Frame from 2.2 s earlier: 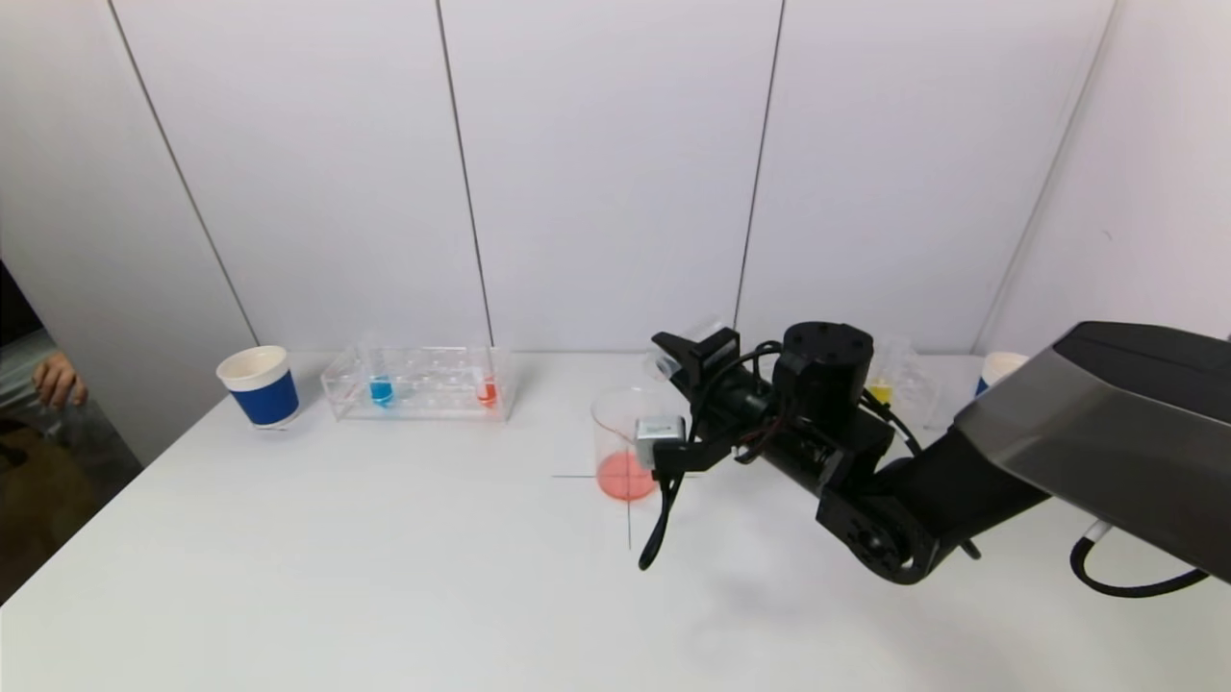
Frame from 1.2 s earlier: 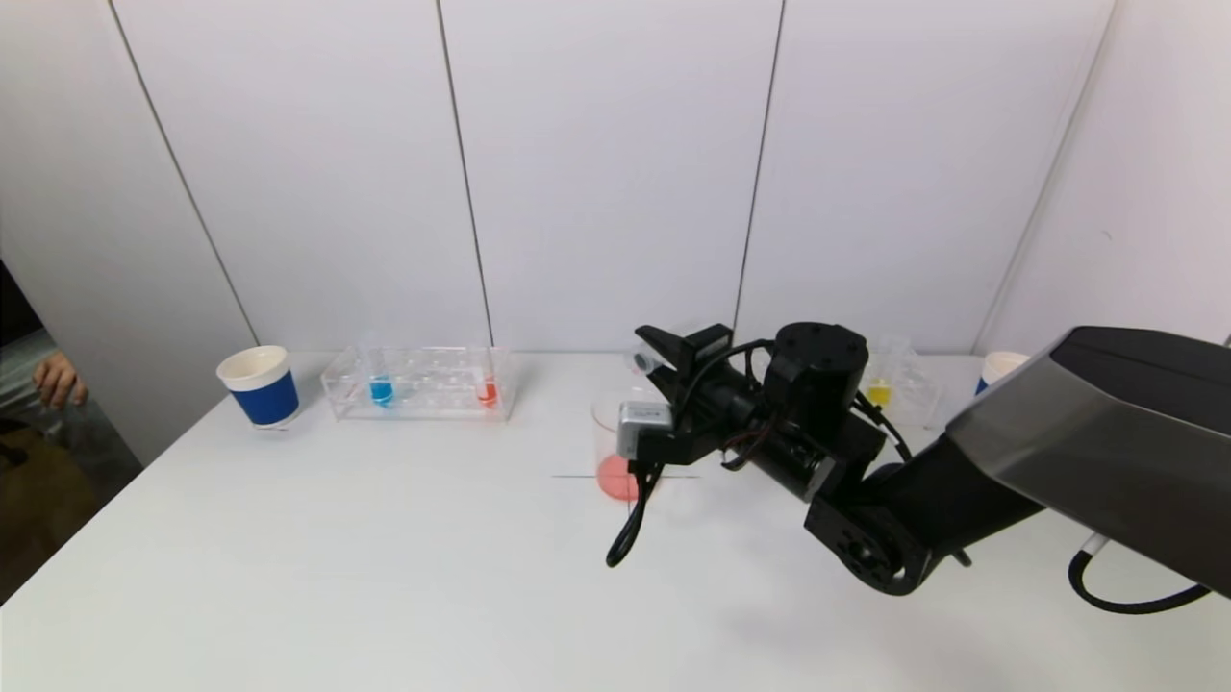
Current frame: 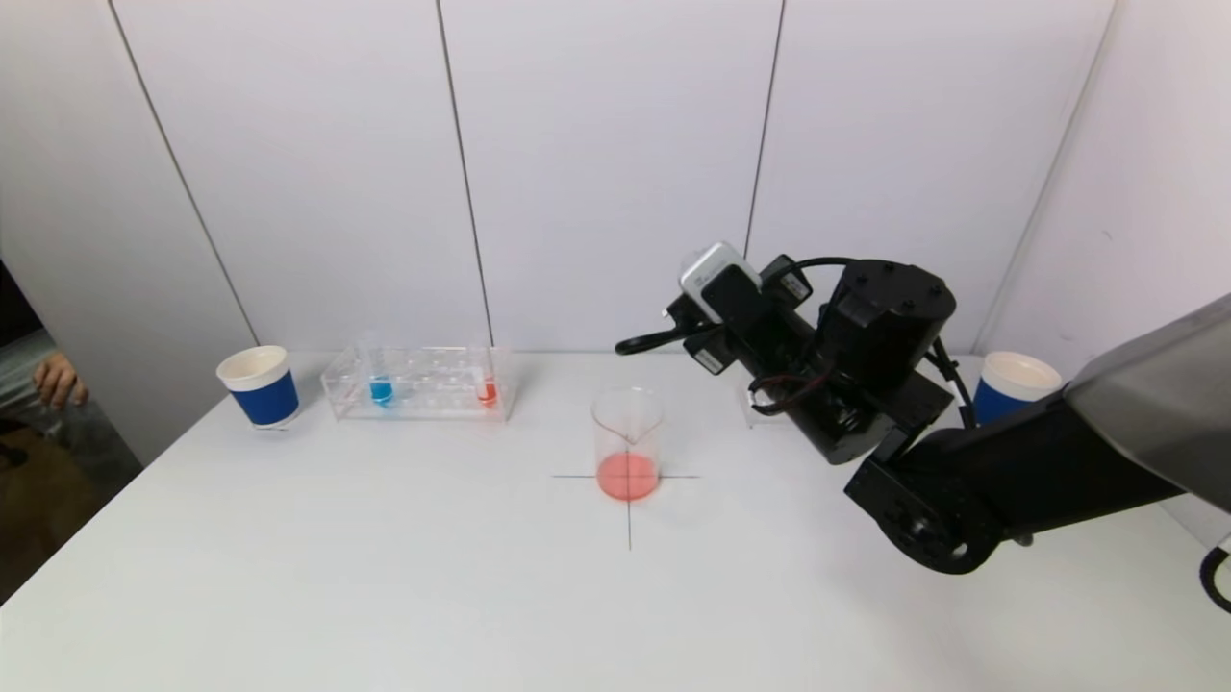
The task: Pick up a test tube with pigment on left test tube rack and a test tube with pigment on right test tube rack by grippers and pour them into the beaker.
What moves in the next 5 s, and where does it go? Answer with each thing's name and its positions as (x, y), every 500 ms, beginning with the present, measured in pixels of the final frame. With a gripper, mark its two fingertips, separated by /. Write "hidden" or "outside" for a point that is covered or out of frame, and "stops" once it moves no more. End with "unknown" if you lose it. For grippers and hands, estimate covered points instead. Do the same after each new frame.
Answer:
clear empty test tube: hidden (752, 294) (812, 265) (905, 250) (994, 251) (1062, 265) (1093, 277) (1062, 293) (1041, 324) (1029, 351) (1022, 364)
robot's right gripper: (692, 272)/(713, 255) (731, 247)/(756, 234) (797, 223)/(825, 214) (887, 201)/(918, 197) (994, 202)/(1025, 201) (1083, 214)/(1114, 215) (1090, 236)/(1118, 239) (1054, 252)/(1079, 255) (1037, 291)/(1060, 294) (1033, 311)/(1055, 314) (1028, 324)/(1050, 328)

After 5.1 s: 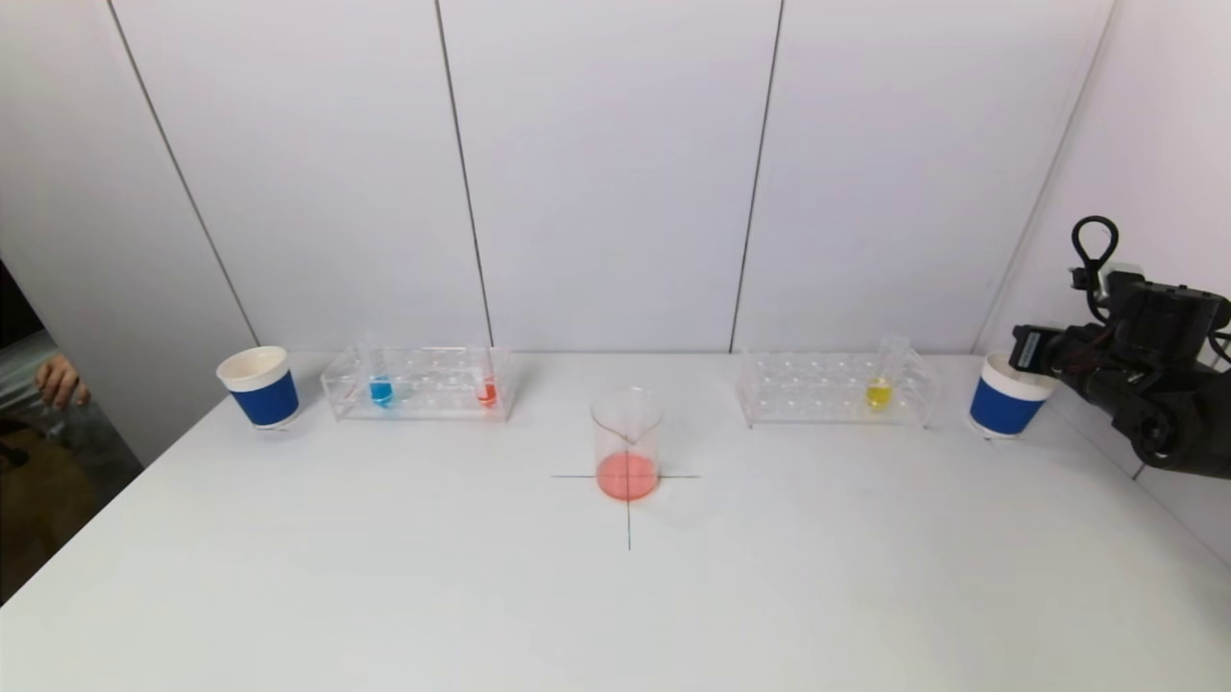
robot's right gripper: (1027, 325)/(1049, 329) (1028, 325)/(1050, 329) (1023, 324)/(1050, 329) (999, 319)/(1075, 333) (999, 314)/(1085, 330) (1029, 277)/(1124, 291) (1106, 218)/(1220, 230) outside outside outside outside

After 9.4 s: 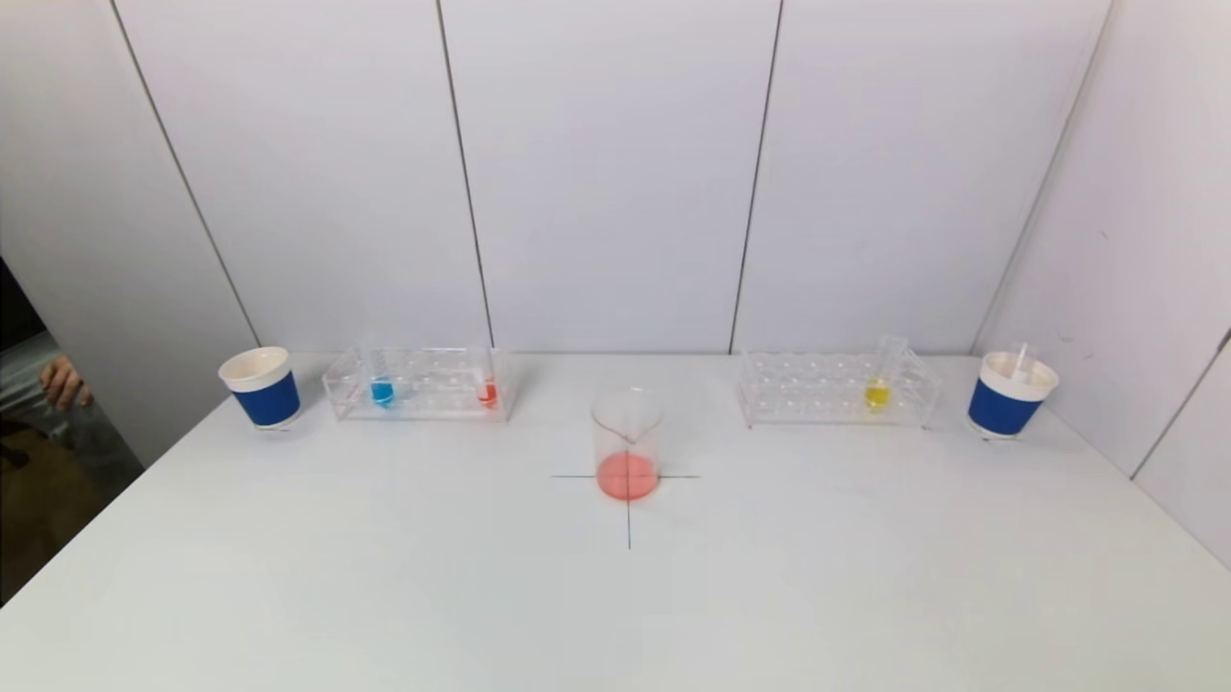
robot's left gripper: outside outside outside/(97, 240) (75, 238)/(207, 243) (159, 275)/(273, 280) (218, 313)/(309, 318) (245, 324)/(328, 330) (277, 351)/(352, 356) (295, 352)/(366, 357) (309, 349)/(377, 354) (314, 348)/(381, 353)

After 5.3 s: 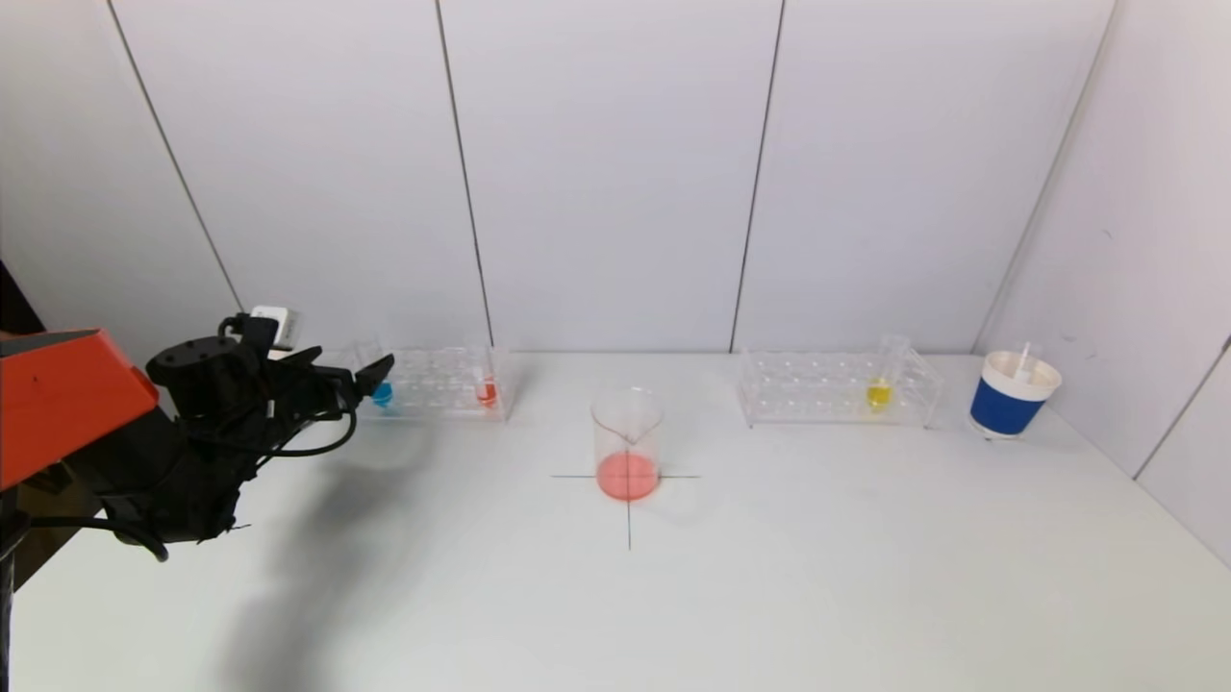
test tube with blue pigment: (375, 371) (375, 371) (375, 371) (375, 371) (375, 371) (375, 371) (375, 371) (375, 371) (375, 371) (371, 360) (366, 341)
robot's left gripper: (316, 345)/(383, 351) (325, 336)/(391, 341) (330, 332)/(395, 338) (332, 325)/(397, 332) (332, 326)/(397, 332) (334, 328)/(398, 334) (349, 330)/(386, 334) (361, 332)/(375, 334) (361, 332)/(375, 333) (357, 322)/(371, 323) (349, 301)/(364, 302)

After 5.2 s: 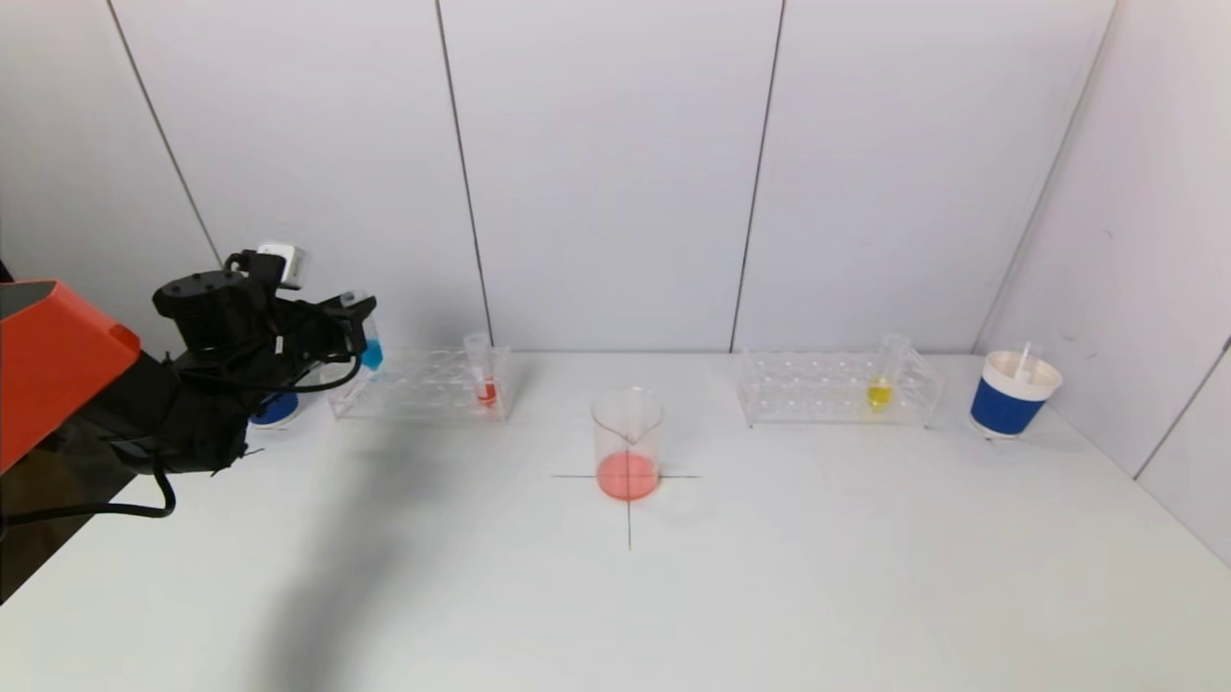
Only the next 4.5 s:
test tube with blue pigment: (364, 331) (358, 307) (363, 279) (392, 251) (428, 238) (474, 235) (515, 247) (534, 262) (541, 276) (541, 283)
robot's left gripper: (349, 290)/(364, 292) (341, 266)/(357, 267) (344, 234)/(361, 235) (377, 198)/(395, 201) (416, 173)/(435, 178) (475, 177)/(493, 186) (523, 192)/(541, 203) (544, 215)/(560, 228) (558, 233)/(571, 248) (564, 233)/(576, 251)

